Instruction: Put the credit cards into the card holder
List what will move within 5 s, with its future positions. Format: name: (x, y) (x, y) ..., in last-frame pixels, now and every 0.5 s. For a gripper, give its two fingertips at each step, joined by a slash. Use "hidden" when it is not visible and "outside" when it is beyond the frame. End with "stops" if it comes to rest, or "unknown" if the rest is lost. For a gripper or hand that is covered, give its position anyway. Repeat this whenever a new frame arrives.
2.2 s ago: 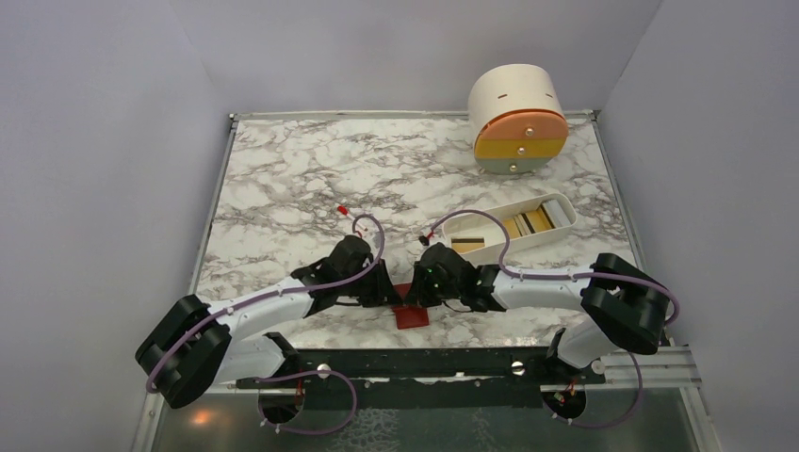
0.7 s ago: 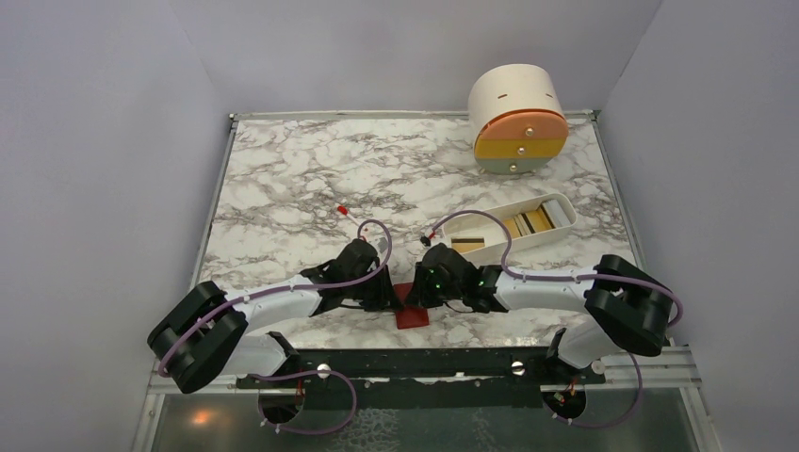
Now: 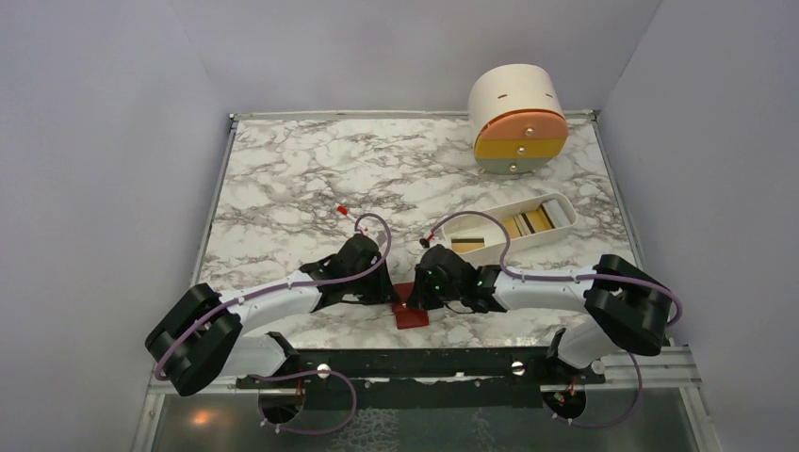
robot's left gripper: (398, 299)/(399, 299) (397, 299)/(399, 299) (396, 298)/(399, 298) (398, 299)/(401, 298) (399, 299)/(402, 299) (401, 301)/(404, 301) (401, 302)/(403, 302) (401, 302)/(402, 301) (400, 301)/(402, 301) (385, 251)/(415, 250) (355, 222)/(390, 225)
robot's right gripper: (408, 301)/(410, 301) (407, 300)/(409, 299) (407, 298)/(408, 298) (405, 297)/(406, 297) (408, 299)/(409, 299) (409, 300)/(410, 300) (407, 301)/(408, 300) (406, 300)/(407, 300) (406, 299)/(408, 299) (412, 263)/(435, 261) (443, 241)/(474, 240)

